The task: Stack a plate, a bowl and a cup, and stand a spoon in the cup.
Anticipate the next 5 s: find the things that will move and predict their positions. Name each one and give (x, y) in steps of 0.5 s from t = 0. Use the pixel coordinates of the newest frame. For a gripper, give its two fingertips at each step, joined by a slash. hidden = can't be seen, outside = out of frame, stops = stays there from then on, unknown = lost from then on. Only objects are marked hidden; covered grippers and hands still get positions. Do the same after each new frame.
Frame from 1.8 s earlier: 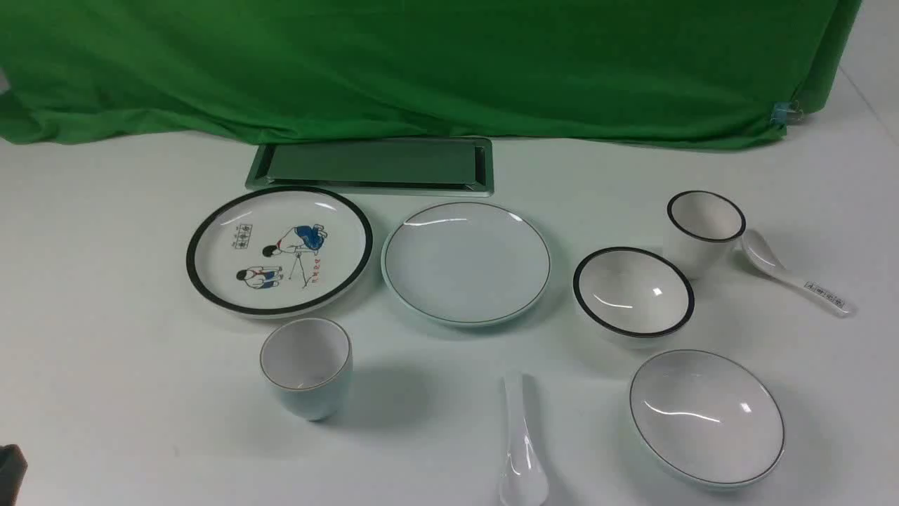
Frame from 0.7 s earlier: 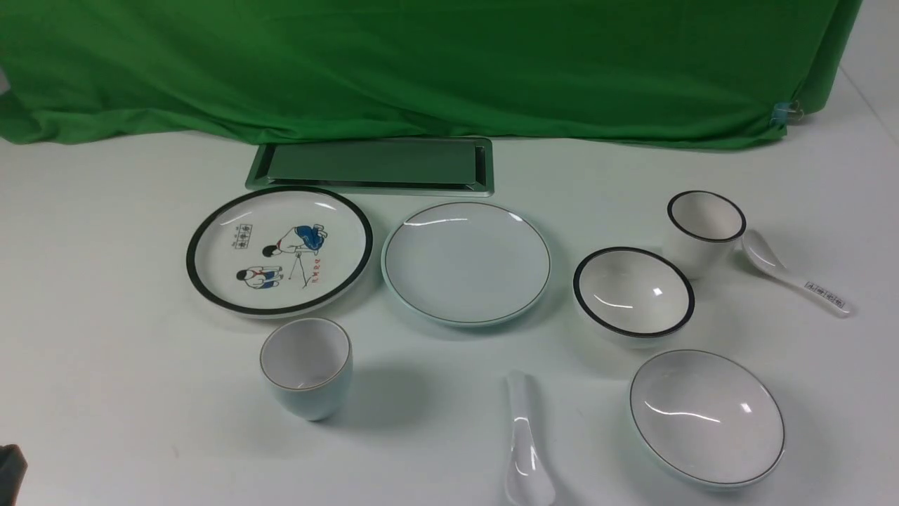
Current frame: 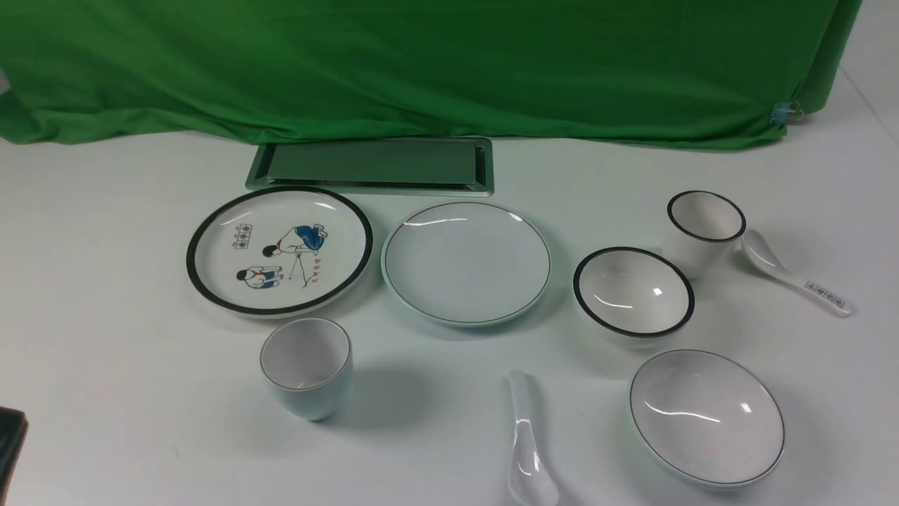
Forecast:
pale blue cup: (306, 368) (306, 368) (306, 368) (305, 369) (303, 368) (296, 358) (292, 392) stops
pale blue bowl: (707, 419) (707, 419) (707, 419) (707, 419) (707, 419) (707, 419) (707, 419) (707, 418) (701, 419) (558, 253) (479, 235)
robot's left gripper: (9, 420)/(9, 419) outside (56, 311)/(63, 311) (224, 309)/(274, 325) (284, 340)/(288, 341) (271, 328)/(274, 329) (265, 378)/(270, 381) (214, 266)/(281, 289) (177, 195)/(182, 196) (185, 147)/(185, 147) (175, 144)/(176, 145)
robot's right gripper: outside outside outside (759, 336)/(761, 334) (752, 321)/(756, 318) (764, 352)/(768, 348) (776, 423)/(782, 419) (747, 398)/(804, 378) (746, 398)/(757, 394) (606, 194)/(613, 191) (509, 209)/(515, 207)

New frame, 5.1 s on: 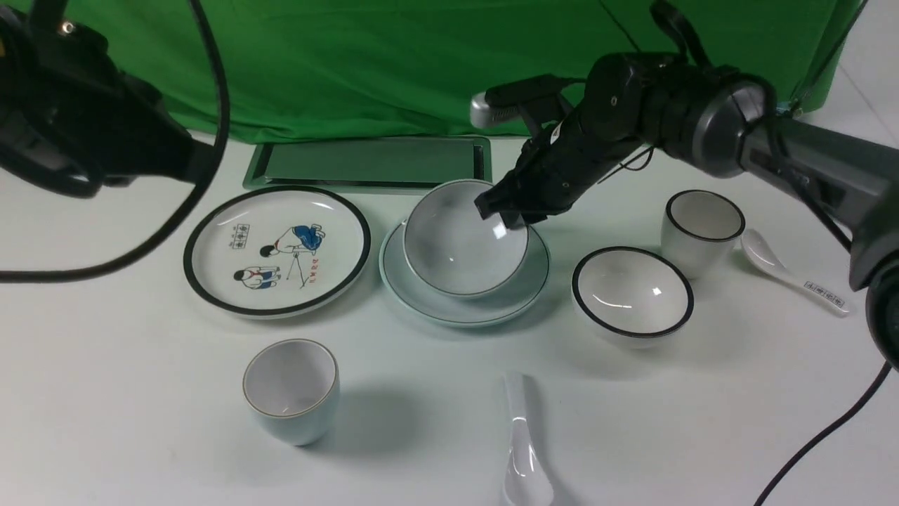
pale blue cup: (292, 392) (292, 392) (292, 392) (294, 389) (389, 152) (452, 181) (469, 233) stops
robot's left gripper: (172, 144)/(173, 145) (197, 227)/(248, 247) (243, 341)/(293, 360) (269, 374)/(278, 378) (362, 146)/(365, 148) (432, 176)/(435, 177) (446, 220)/(457, 225) (414, 106)/(457, 126) outside (153, 352)/(153, 352) (132, 376)/(133, 376)
robot's right gripper: (507, 217)/(513, 215) (505, 199)/(544, 179) (582, 147)/(628, 119) (644, 248)/(689, 215) (661, 235)/(708, 200) (662, 233)/(706, 200) (656, 220)/(700, 188) (660, 232)/(704, 200) (552, 446)/(579, 402) (482, 389)/(535, 359) (476, 400)/(521, 383)

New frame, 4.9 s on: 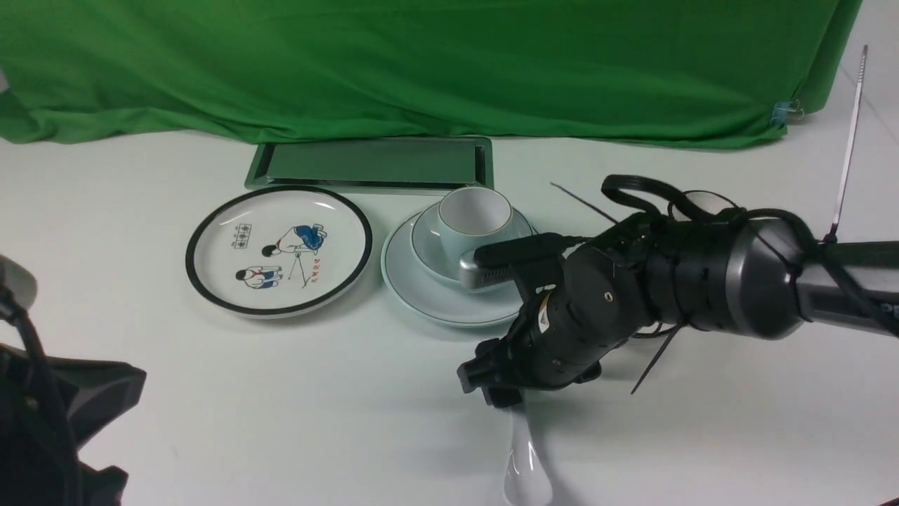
plain white ceramic spoon: (527, 446) (545, 448) (464, 164) (463, 174) (462, 185) stops
robot's left gripper: (129, 384)/(129, 384) (133, 375)/(133, 375) (135, 348)/(135, 348) (125, 326)/(126, 326) (134, 296)/(134, 297) stops
robot's right gripper: (488, 392)/(537, 377) (496, 404)/(512, 397) (413, 104)/(430, 93) (411, 70)/(428, 61) (432, 137)/(447, 129) (457, 98)/(481, 85) (664, 29)/(668, 26) (866, 76)/(876, 69) outside outside outside

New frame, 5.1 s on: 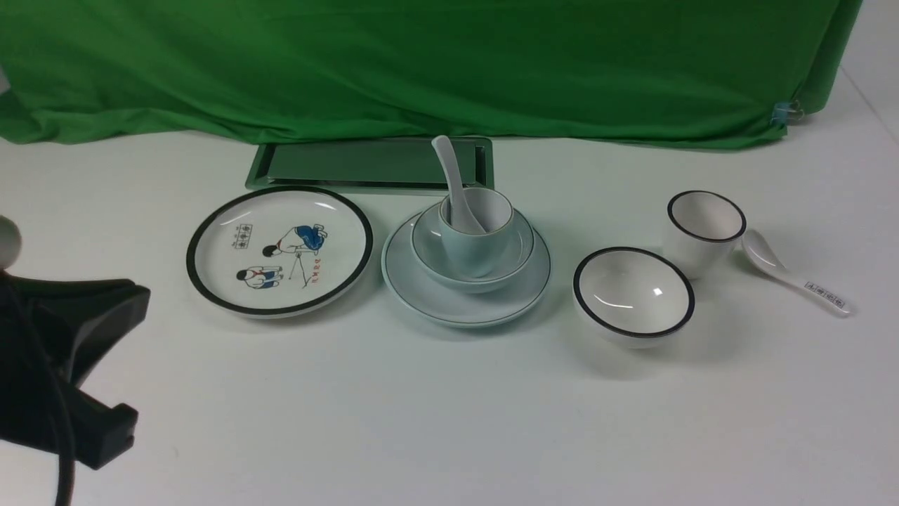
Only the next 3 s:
robot's left gripper: (133, 299)/(134, 299) (133, 297)/(134, 298) (132, 292)/(133, 293) (4, 337)/(5, 337) outside outside outside

